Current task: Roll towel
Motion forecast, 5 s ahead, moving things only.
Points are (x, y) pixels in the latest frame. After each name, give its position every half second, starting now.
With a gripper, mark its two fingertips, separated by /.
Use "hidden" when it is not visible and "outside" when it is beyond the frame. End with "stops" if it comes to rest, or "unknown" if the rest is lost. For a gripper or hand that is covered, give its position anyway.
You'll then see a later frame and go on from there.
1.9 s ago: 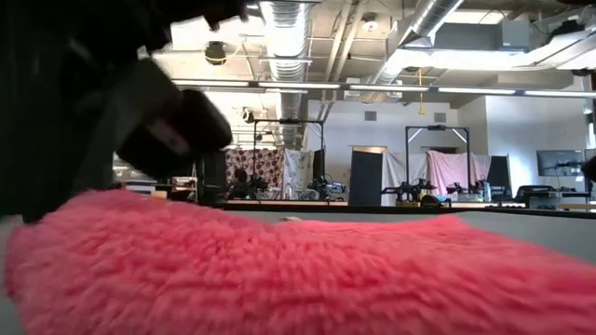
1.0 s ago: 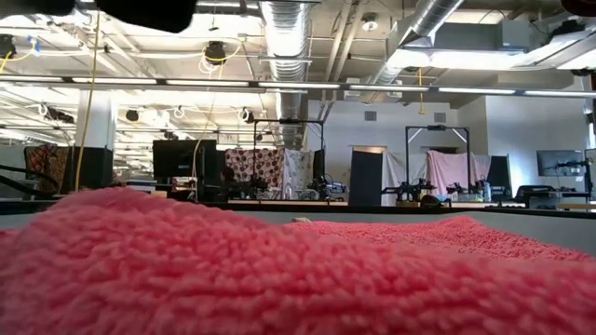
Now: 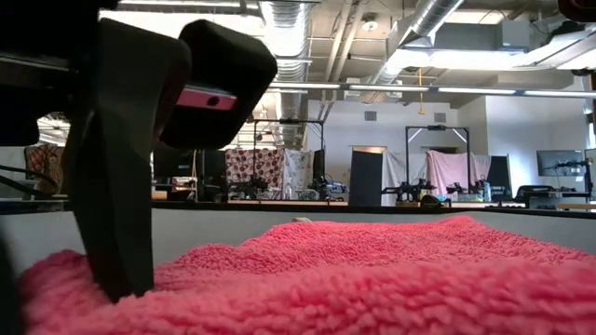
pink towel: (340, 281) (372, 281) (384, 270) (414, 274) (421, 267) (423, 266) (421, 266) (411, 266) (414, 265) (410, 259) (410, 259)
left gripper: (5, 333)/(135, 305) (140, 316)/(186, 290) (207, 244)/(237, 237) (253, 262)/(212, 248) (263, 261)/(207, 245) (269, 254)/(207, 244) (265, 252)/(206, 244) (248, 250)/(208, 244) (222, 238)/(233, 242) (174, 218)/(186, 234) (203, 108)/(212, 106)

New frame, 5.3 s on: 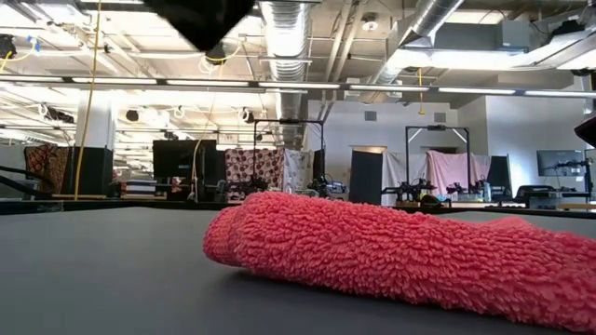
pink towel: (410, 259) (410, 259) (410, 259) (412, 261) (417, 265) (419, 268) (421, 270) (422, 271) (419, 269) (417, 267) (415, 264)
left gripper: (202, 50)/(210, 48) outside outside outside (232, 247)/(305, 205) (249, 253)/(295, 217) (258, 256)/(279, 233) (258, 258)/(273, 239) (251, 257)/(267, 239) (250, 254)/(266, 238) (250, 252)/(266, 237)

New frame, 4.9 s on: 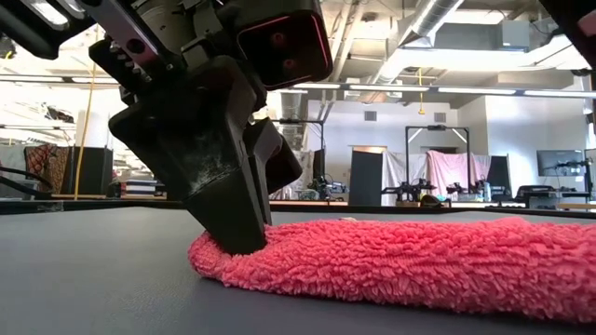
pink towel: (415, 264) (415, 264) (415, 264) (413, 267) (420, 264) (427, 262) (434, 259) (442, 258) (442, 257) (444, 258) (454, 250)
left gripper: (250, 252)/(266, 237) (250, 252)/(266, 237) (249, 252)/(266, 237) (247, 252)/(264, 237) (258, 196)/(277, 183) (270, 139)/(289, 129) (285, 122)/(311, 108) (308, 234)/(361, 199) (306, 245)/(354, 207) (292, 262)/(323, 219) (323, 236)/(326, 217)

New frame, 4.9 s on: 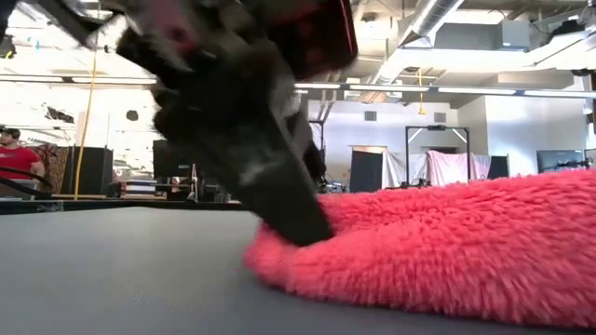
pink towel: (452, 251) (463, 245) (470, 241) (484, 251) (485, 256) (476, 245) (473, 238) (472, 240) (466, 246) (445, 263) (459, 254)
left gripper: (319, 244)/(321, 223) (341, 204)/(345, 193) (391, 170)/(398, 162) (463, 228)/(457, 213) (464, 261)/(390, 246) (446, 234)/(332, 239) (441, 221)/(325, 240) (437, 220)/(323, 240) (420, 222)/(320, 240) (346, 231)/(312, 240) (354, 161)/(368, 161)

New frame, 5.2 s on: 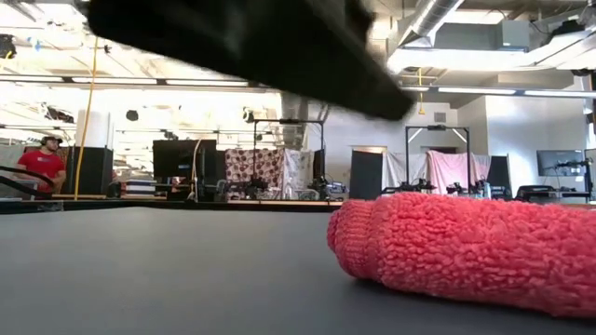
pink towel: (466, 250) (468, 254) (480, 262) (484, 263) (452, 249) (447, 257) (447, 245) stops
left gripper: (397, 114)/(408, 102) (384, 238)/(421, 194) (399, 307)/(432, 229) (421, 272)/(424, 249) (384, 227)/(303, 237) (370, 233)/(266, 241) (261, 233)/(248, 229) (227, 182)/(284, 157) (384, 172)/(408, 151) (442, 90)/(458, 70) (434, 101)/(448, 84)

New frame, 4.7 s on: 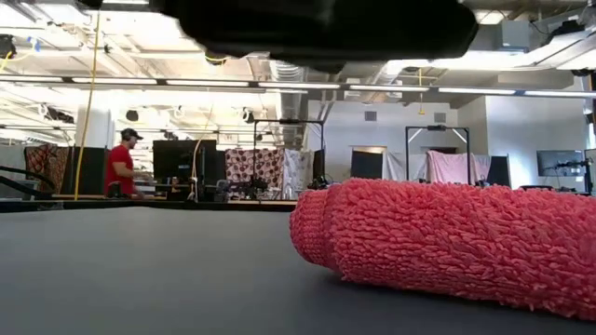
pink towel: (447, 243) (447, 243) (447, 243) (450, 245) (453, 248) (464, 261) (465, 261) (463, 247) (459, 240) (447, 242) (445, 246)
left gripper: (452, 48)/(468, 28) (422, 136)/(434, 121) (424, 139)/(439, 121) (438, 169)/(450, 152) (453, 210)/(461, 197) (421, 239)/(422, 231) (409, 244)/(397, 237) (385, 240)/(345, 237) (357, 239)/(297, 238) (333, 241)/(265, 238) (329, 241)/(263, 237)

